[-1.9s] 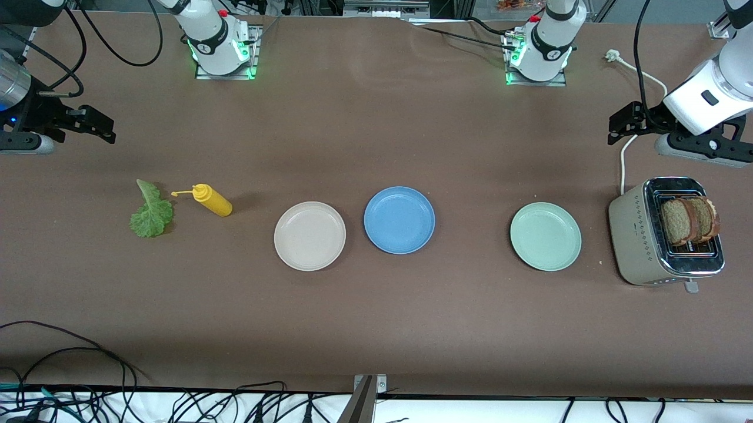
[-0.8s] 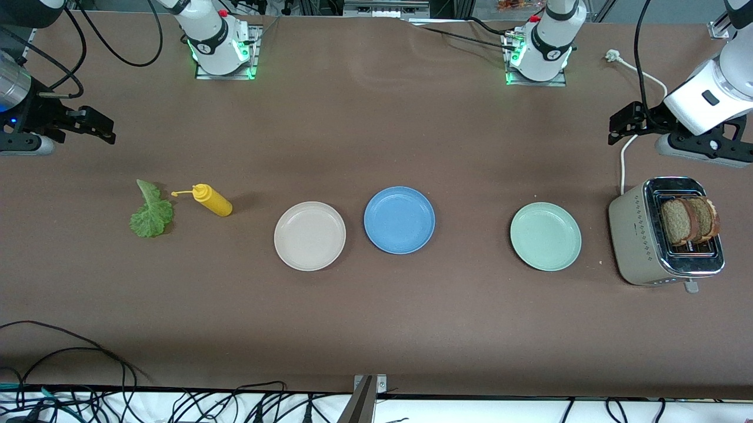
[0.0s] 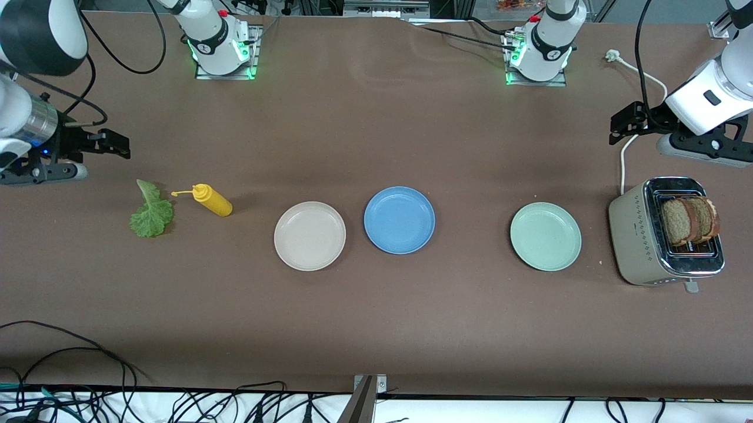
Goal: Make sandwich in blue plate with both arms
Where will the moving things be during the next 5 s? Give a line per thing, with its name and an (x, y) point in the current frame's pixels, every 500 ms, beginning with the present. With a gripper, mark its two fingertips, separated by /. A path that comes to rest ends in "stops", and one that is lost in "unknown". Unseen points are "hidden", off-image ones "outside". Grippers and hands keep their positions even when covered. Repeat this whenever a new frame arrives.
robot's left gripper: (613, 140)/(659, 149) (613, 140)/(660, 149) (614, 140)/(660, 149) (614, 140)/(660, 149) (614, 140)/(660, 149) (614, 140)/(660, 149) (614, 140)/(660, 149) (635, 153)/(681, 159) (674, 196)/(717, 199) (683, 220)/(724, 222) (667, 221)/(704, 222)
robot's right gripper: (82, 158)/(125, 155) (80, 180)/(121, 175) (81, 192)/(120, 185) (79, 190)/(118, 182) (64, 171)/(107, 165) (70, 162)/(113, 158) (72, 160)/(115, 155) (73, 159)/(116, 154) (80, 158)/(123, 154) (96, 161)/(137, 156) (103, 161)/(143, 155)

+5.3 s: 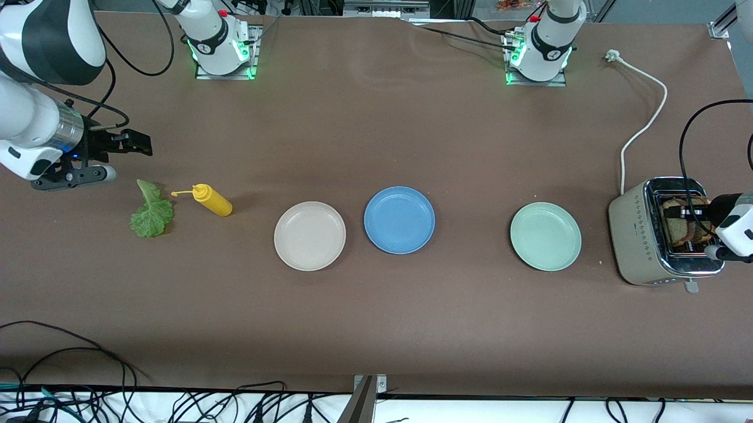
brown bread slice: (676, 222) (674, 223) (646, 220) (588, 213) (475, 200) (417, 199) (401, 212) (399, 213) (400, 218) stops
robot's left gripper: (665, 213)/(686, 214) (674, 212)/(679, 212) (690, 198)/(694, 198) (608, 192)/(613, 194) (491, 181)/(494, 183) (433, 186)/(435, 188) (417, 203)/(418, 204) (415, 204)/(416, 206) (412, 205)/(419, 215) (425, 207)/(437, 227) (442, 213)/(463, 233)

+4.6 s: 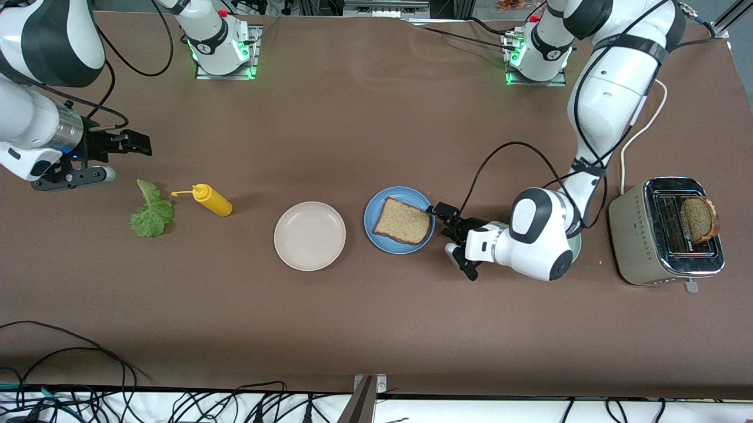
green lettuce leaf: (152, 211) (152, 211) (152, 211) (152, 211) (152, 211) (152, 211) (152, 211) (151, 213) (146, 213) (131, 211) (158, 200)
robot's left gripper: (428, 208)/(441, 229) (449, 215)/(472, 235) (504, 212)/(538, 231) (557, 184)/(601, 200) (604, 150)/(653, 160) (613, 143)/(658, 152) stops
robot's right gripper: (107, 158)/(147, 152) (105, 166)/(145, 160) (99, 188)/(137, 182) (115, 203)/(150, 194) (124, 208)/(155, 197) (133, 210)/(162, 196) (138, 207)/(163, 195) (149, 202)/(154, 200) (146, 202)/(149, 201) (126, 202)/(129, 200) (148, 183)/(151, 182)

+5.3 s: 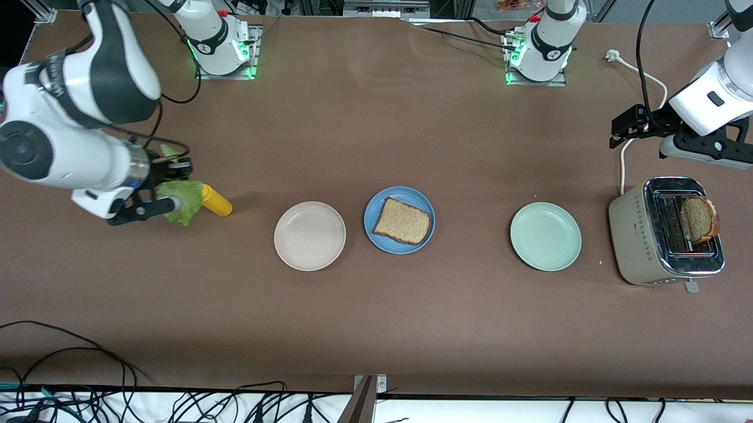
green lettuce leaf: (180, 193) (260, 190) (344, 198) (381, 204) (394, 213) (398, 227) (399, 228) (400, 229) stops
robot's right gripper: (181, 177)/(185, 176) (266, 171)/(270, 170) (347, 181)/(350, 180) (386, 190)/(389, 189) (400, 201)/(403, 200) (401, 220)/(404, 219) (401, 223)/(404, 222) (402, 220)/(405, 219) (402, 219)/(406, 218) (394, 219)/(414, 215) (382, 215)/(414, 210)

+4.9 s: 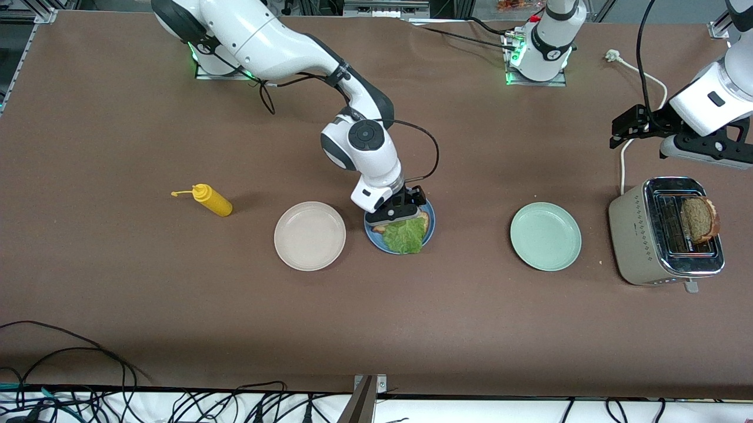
robot's right gripper: (384, 217)/(415, 211) (361, 211)/(395, 205) (309, 211)/(345, 202) (238, 213)/(273, 196) (165, 214)/(193, 189) (138, 221)/(160, 190) (162, 219)/(181, 189) (158, 205)/(173, 175) (161, 196)/(172, 163) (169, 200)/(179, 168) (179, 201)/(187, 170)

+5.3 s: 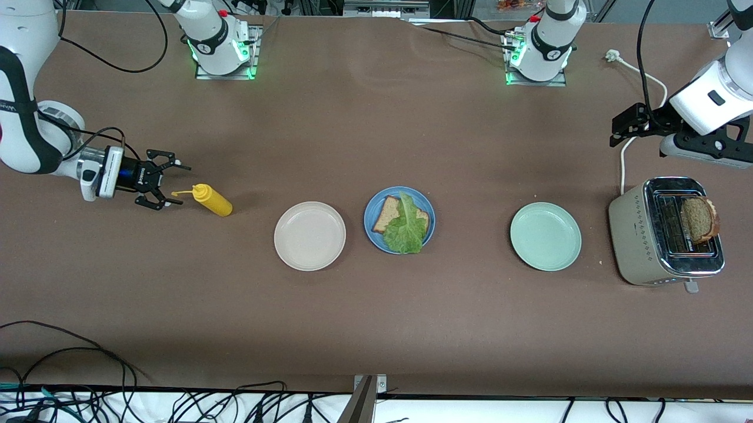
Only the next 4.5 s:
robot's right gripper: (183, 202)/(190, 170) (187, 204)/(195, 173) (190, 208)/(197, 176) (190, 211)/(197, 179) (198, 210)/(203, 178) (198, 211)/(204, 180) (197, 213)/(203, 182) (196, 212)/(201, 180) (186, 215)/(192, 183) (186, 210)/(191, 179)

